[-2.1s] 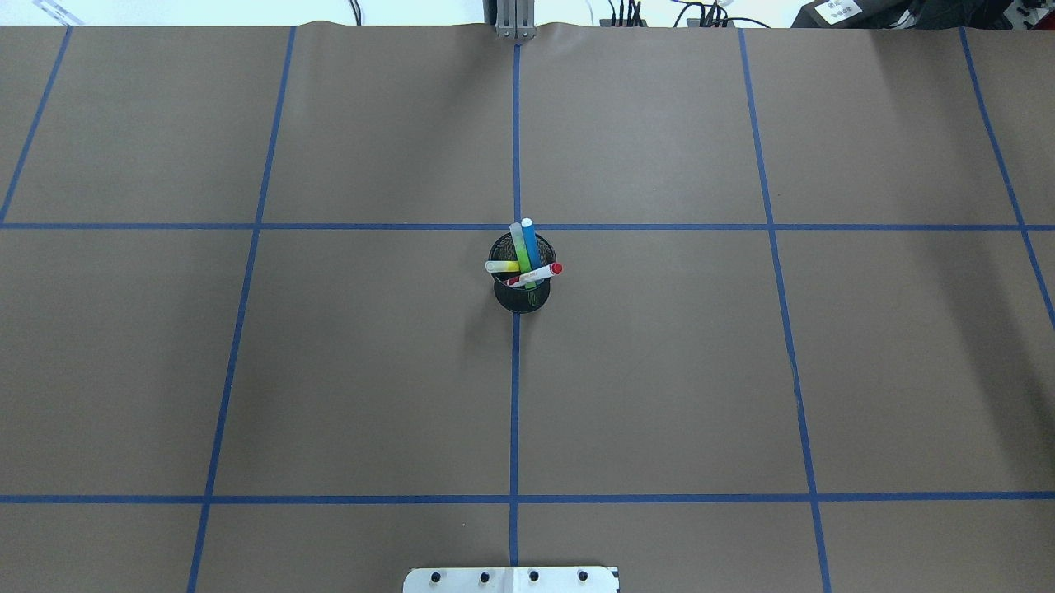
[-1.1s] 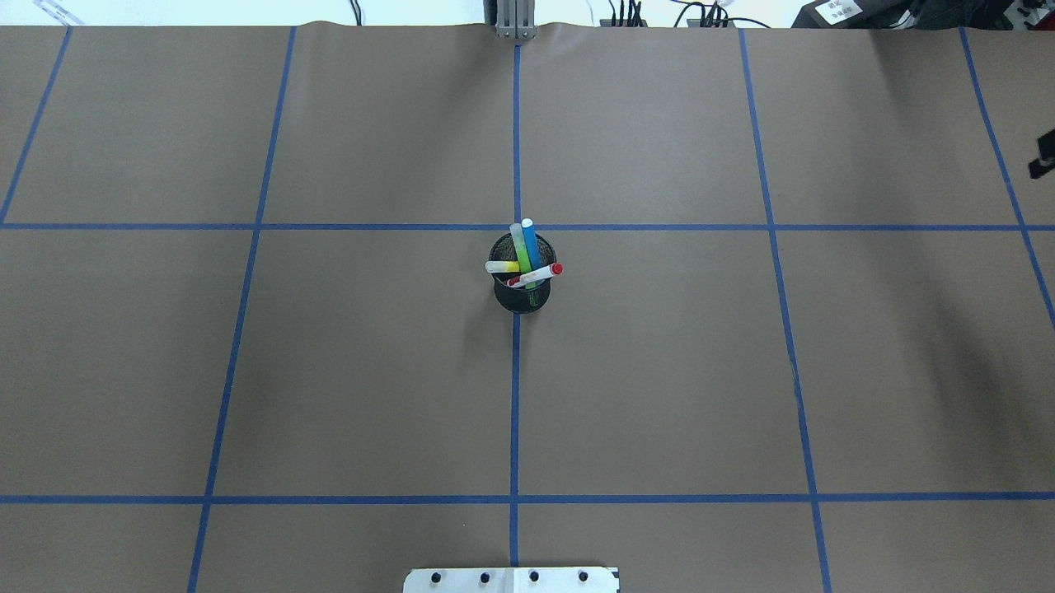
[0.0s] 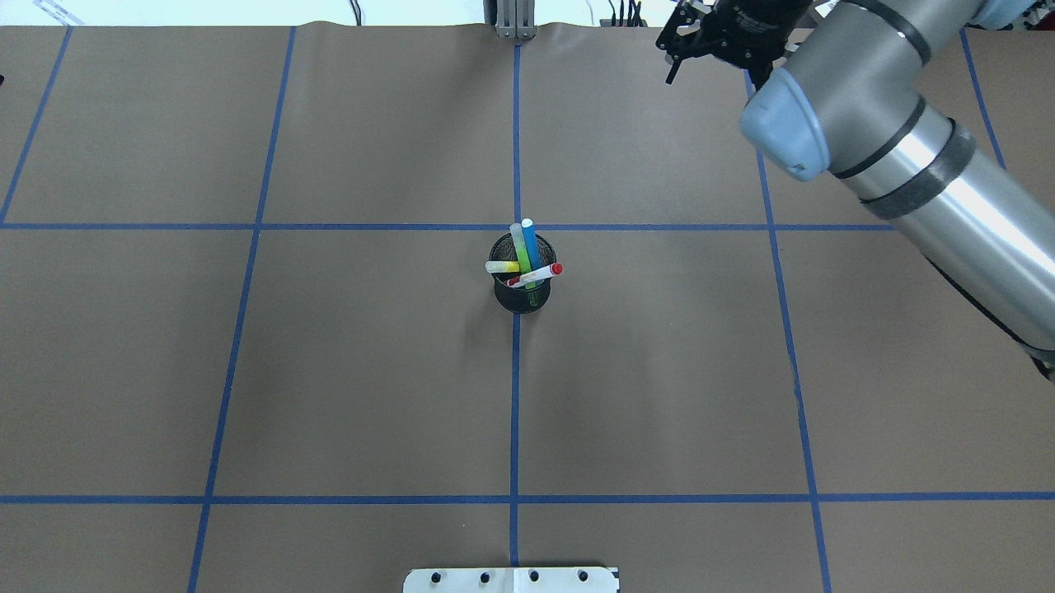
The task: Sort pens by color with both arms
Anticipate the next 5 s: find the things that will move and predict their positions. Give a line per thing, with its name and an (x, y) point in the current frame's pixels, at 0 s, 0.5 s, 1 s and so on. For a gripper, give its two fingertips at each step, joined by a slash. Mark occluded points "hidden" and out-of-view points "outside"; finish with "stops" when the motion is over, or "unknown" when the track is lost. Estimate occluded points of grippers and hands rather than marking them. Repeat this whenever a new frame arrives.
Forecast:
robot's left gripper: outside (4, 89)/(79, 94) (69, 111)/(140, 112) (150, 150)/(219, 145) (174, 161)/(241, 155) (174, 162)/(242, 155) (174, 162)/(242, 156) (176, 165)/(243, 159) (186, 170)/(253, 163) (200, 172)/(268, 162) (237, 180)/(307, 167)
robot's right gripper: (675, 82)/(744, 113) (590, 120)/(662, 142) (539, 133)/(606, 142) (506, 181)/(567, 189) (514, 213)/(563, 220) (523, 221)/(571, 227) (534, 229)/(583, 234) (539, 239)/(585, 244) (546, 243)/(569, 245) (541, 242)/(564, 245) (536, 246)/(554, 248)

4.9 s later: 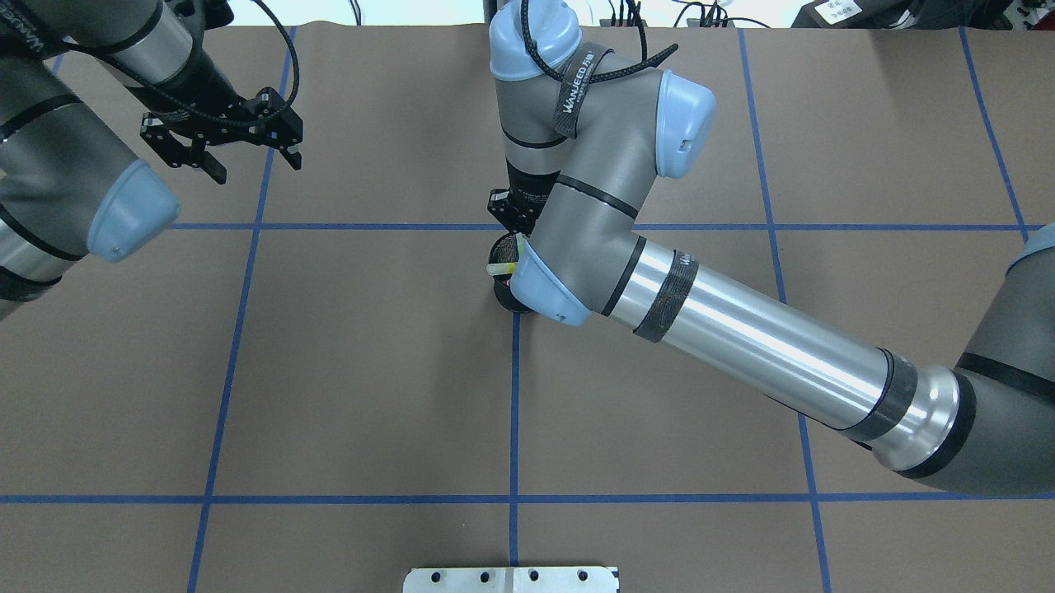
blue pen: hidden hidden hidden hidden hidden hidden hidden (722, 163) (784, 188) (769, 211) (750, 234)
robot's left gripper: (229, 178)/(298, 166) (254, 185)/(323, 170) (278, 188)/(347, 171) (284, 186)/(353, 169) (290, 184)/(360, 163) (328, 199)/(396, 175) (399, 223)/(465, 194) (465, 225)/(525, 189) (514, 269)/(562, 228) (530, 295)/(575, 256) (538, 314)/(577, 282)
robot's right gripper: (538, 246)/(557, 248) (536, 243)/(549, 244) (543, 241)/(555, 242) (537, 239)/(549, 240) (540, 236)/(552, 237) (555, 215)/(569, 217) (615, 161)/(629, 163) (748, 111)/(764, 112) (792, 157)/(807, 159) (788, 177)/(801, 179) (743, 204)/(757, 206)

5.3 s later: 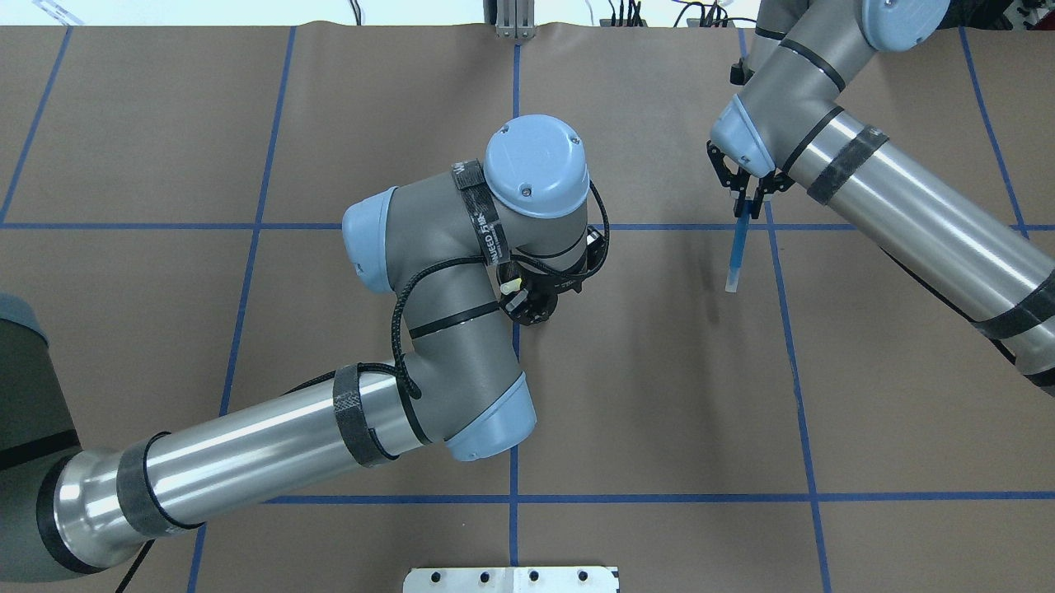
red and white marker: hidden hidden (541, 290) (541, 290) (543, 290) (548, 282) hidden hidden (664, 201) (658, 234) hidden
robot's left gripper: (541, 314)/(574, 287) (535, 312)/(563, 289) (539, 308)/(560, 290) (546, 302)/(556, 294) (549, 298)/(559, 290) (543, 292)/(554, 283) (564, 244)/(577, 236) (631, 175)/(643, 167) (668, 195)/(680, 188) (675, 227)/(688, 221) (666, 239)/(728, 213)
robot's right gripper: (738, 218)/(752, 219) (732, 240)/(746, 241) (722, 235)/(752, 237) (776, 169)/(832, 176) (864, 106)/(935, 122) (899, 64)/(985, 84) (938, 45)/(1032, 59) (945, 48)/(1039, 61) (954, 59)/(1047, 72) (946, 55)/(1035, 68) (942, 53)/(1030, 65)

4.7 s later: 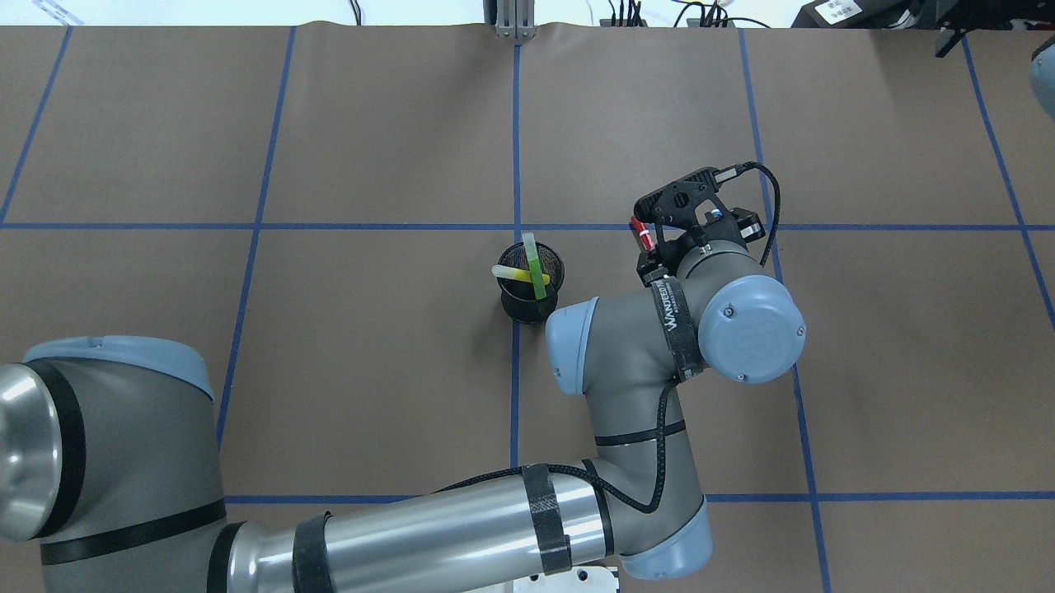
robot's left gripper: (668, 237)/(703, 221) (662, 229)/(729, 205) (542, 214)/(611, 195) (400, 192)/(470, 175) (296, 179)/(368, 171) (175, 151)/(247, 149) (75, 149)/(149, 153) (28, 167)/(102, 173) (14, 176)/(89, 182) stops
robot's right gripper: (943, 54)/(1032, 66) (939, 52)/(1027, 64) (921, 52)/(1003, 76) (883, 62)/(962, 85) (707, 83)/(780, 108) (583, 158)/(656, 173) (537, 199)/(601, 205) (510, 207)/(563, 209) (513, 228)/(556, 229) (520, 245)/(560, 245) (523, 247)/(553, 247)

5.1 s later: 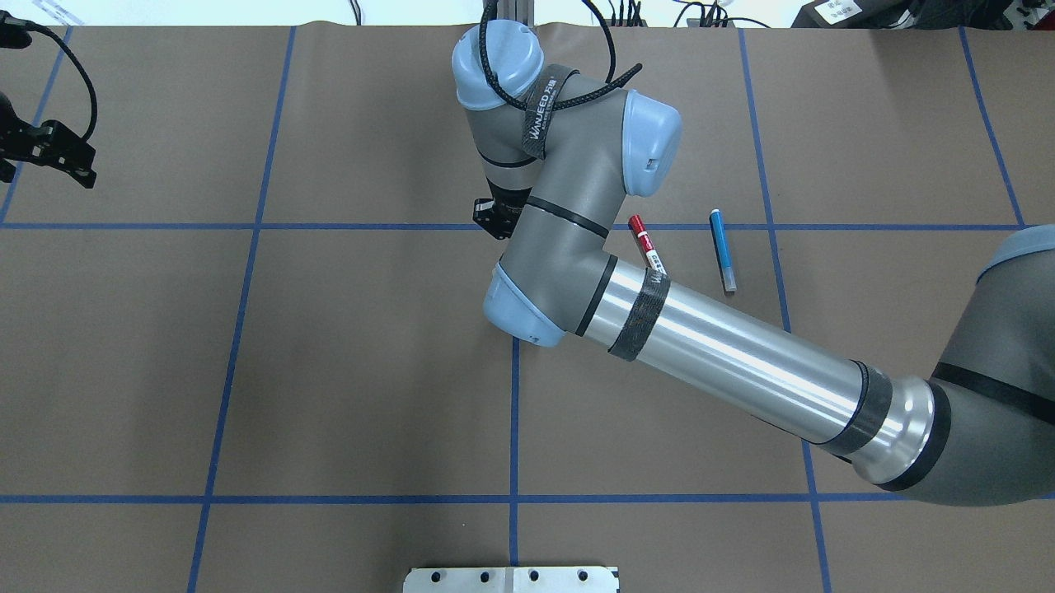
robot's left gripper: (13, 176)/(88, 182) (13, 175)/(88, 181) (17, 177)/(91, 182) (15, 178)/(89, 184) (12, 181)/(87, 186) (12, 181)/(87, 187) (18, 181)/(93, 186) (59, 155)/(133, 156) (213, 161)/(282, 146) (363, 234)/(421, 207) (452, 292)/(501, 257)
robot's right gripper: (525, 247)/(552, 247) (525, 246)/(549, 246) (526, 243)/(547, 243) (526, 241)/(543, 241) (528, 240)/(542, 240) (529, 236)/(541, 236) (546, 215)/(559, 216) (577, 161)/(591, 162) (669, 172)/(683, 172) (680, 167)/(693, 167) (654, 166)/(666, 167)

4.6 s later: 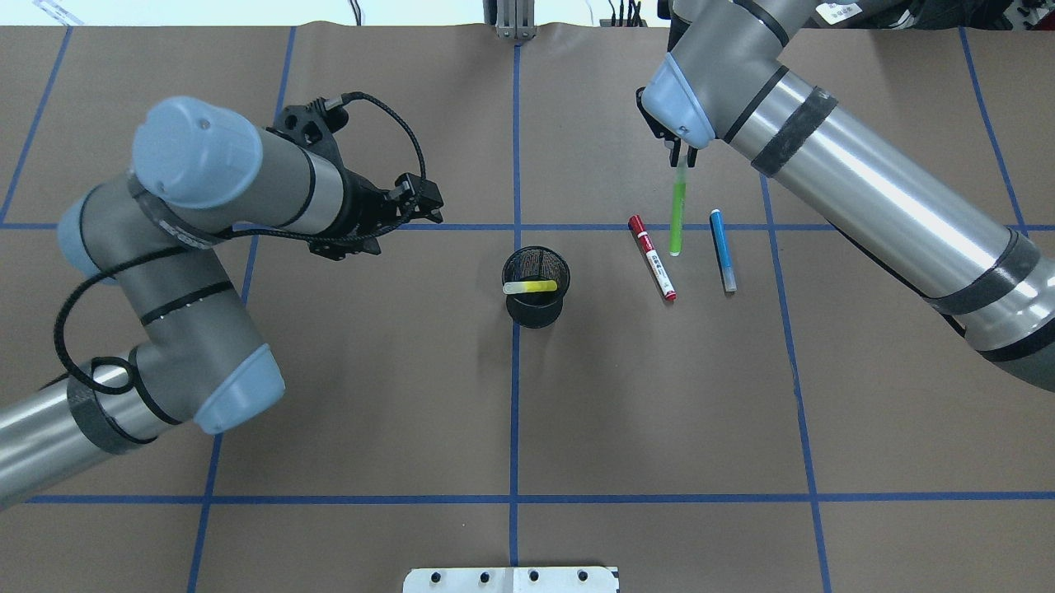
green pen: (678, 208) (647, 217) (628, 229) (618, 242) (610, 251) (605, 253) stops
robot's left gripper: (381, 245)/(438, 217) (461, 300)/(509, 263) (487, 315)/(533, 277) (496, 313)/(535, 281) (502, 307)/(530, 284) (503, 304)/(529, 282) (500, 296)/(524, 276) (502, 292)/(520, 277) (506, 288)/(515, 281) (511, 284)/(519, 277) (506, 276)/(515, 269)
robot's right gripper: (675, 166)/(688, 166) (650, 168)/(661, 169) (633, 188)/(644, 189) (615, 202)/(627, 203) (610, 214)/(623, 214) (606, 203)/(634, 204) (691, 148)/(731, 152) (788, 85)/(840, 91) (880, 74)/(942, 85) (936, 59)/(1002, 72) (946, 61)/(1013, 74)

